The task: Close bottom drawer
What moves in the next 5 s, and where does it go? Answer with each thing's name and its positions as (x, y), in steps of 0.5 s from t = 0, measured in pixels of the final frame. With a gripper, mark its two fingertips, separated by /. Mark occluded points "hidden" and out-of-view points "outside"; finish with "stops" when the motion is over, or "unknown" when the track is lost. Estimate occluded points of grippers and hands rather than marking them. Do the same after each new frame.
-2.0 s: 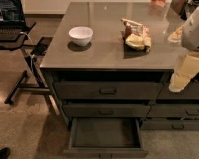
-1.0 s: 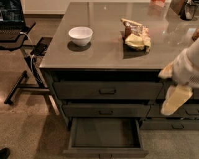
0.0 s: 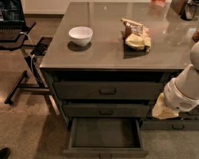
white robot gripper with yellow fingers: (153, 112)/(153, 116) (151, 117)/(151, 120) (148, 127)/(148, 130) (146, 126)/(146, 129) (143, 125)/(143, 128) (141, 126)/(140, 128) (137, 128)/(137, 130) (134, 138)/(134, 140) (132, 148)/(132, 150) (130, 154)/(130, 157) (130, 155)/(130, 157)

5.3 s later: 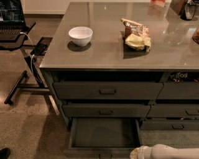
dark gray drawer with handle: (106, 137) (106, 137) (106, 137) (106, 137) (106, 137) (106, 137) (106, 137) (105, 133) (105, 128) (105, 126) (105, 124)
white robot gripper with yellow fingers: (131, 155)/(131, 157) (129, 156)/(129, 158) (128, 157)/(128, 158) (127, 157)/(127, 158) (127, 158)/(127, 158) (126, 158)/(126, 158) (125, 155)/(126, 158) (125, 149)/(125, 158) (122, 144)/(121, 157) (120, 139)/(120, 143) (119, 135)/(120, 137)

